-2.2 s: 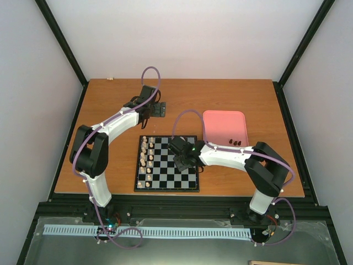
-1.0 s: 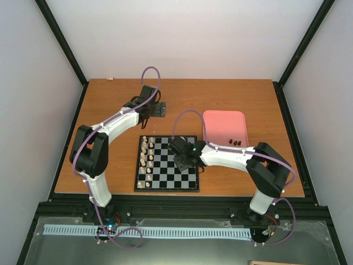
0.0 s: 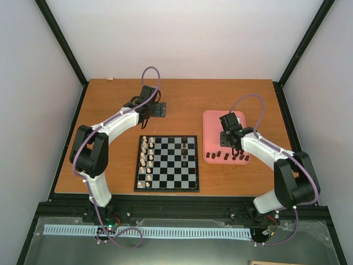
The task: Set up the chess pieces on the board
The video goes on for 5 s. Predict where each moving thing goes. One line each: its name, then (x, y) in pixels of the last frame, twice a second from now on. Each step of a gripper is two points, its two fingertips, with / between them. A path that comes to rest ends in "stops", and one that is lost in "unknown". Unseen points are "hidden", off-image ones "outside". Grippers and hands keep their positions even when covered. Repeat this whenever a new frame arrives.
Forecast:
robot's right gripper: (227, 139)/(235, 139) (227, 137)/(234, 137) (227, 137)/(233, 137) (230, 137)/(231, 137) (227, 134)/(231, 134) (228, 140)/(232, 140) (229, 140)/(231, 140) (218, 131)/(220, 131) (190, 154)/(191, 154) (186, 165)/(187, 164) (184, 168)/(185, 167)

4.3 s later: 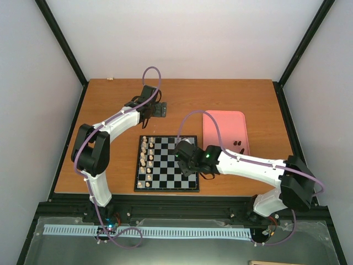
robot's right gripper: (186, 163)/(187, 162) (185, 167)/(186, 166) (184, 168)/(185, 167) (184, 168)/(185, 168) (183, 168)/(185, 168) (182, 169)/(188, 166) (210, 142)/(220, 140) (229, 139)/(238, 140) (230, 141)/(239, 141) (232, 142)/(236, 142) (232, 141)/(234, 141)

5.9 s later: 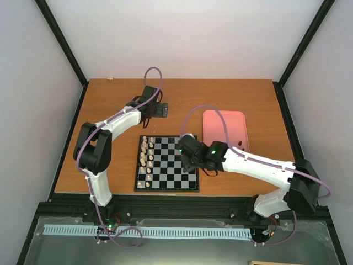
robot's right gripper: (187, 158)/(189, 158) (186, 173)/(187, 172) (183, 174)/(185, 174) (184, 176)/(186, 176) (184, 176)/(185, 175) (180, 179)/(187, 174) (187, 170)/(197, 164) (232, 144)/(243, 145) (237, 142)/(246, 143) (238, 140)/(244, 141) (239, 141)/(240, 141)

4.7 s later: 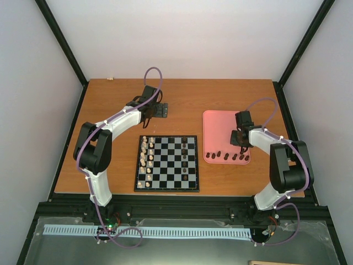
robot's right gripper: (238, 141)/(242, 142) (238, 140)/(240, 140) (203, 139)/(205, 139) (186, 174)/(187, 173) (183, 182)/(184, 181) stops

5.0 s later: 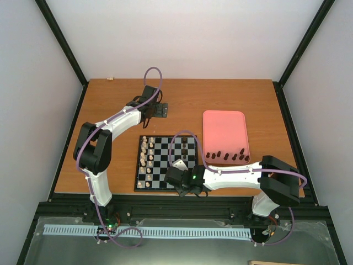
robot's right gripper: (182, 183)/(185, 182) (183, 184)/(186, 182) (181, 184)/(188, 180) (185, 167)/(198, 161) (215, 140)/(227, 139) (237, 145)/(247, 146) (242, 146)/(251, 148) (241, 149)/(247, 150) (240, 148)/(247, 150) (213, 139)/(221, 138) (202, 148)/(209, 146)

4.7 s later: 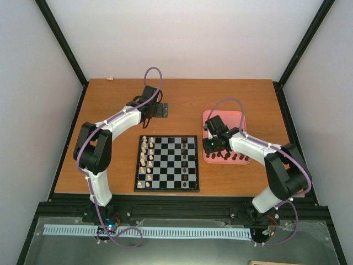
robot's right gripper: (205, 147)/(212, 146) (202, 150)/(209, 148) (206, 152)/(211, 150) (205, 154)/(210, 152) (206, 153)/(209, 152) (206, 148)/(207, 147) (197, 136)/(199, 135) (190, 134)/(191, 133) (189, 135)/(190, 134) (189, 135)/(191, 135) (189, 138)/(190, 137)

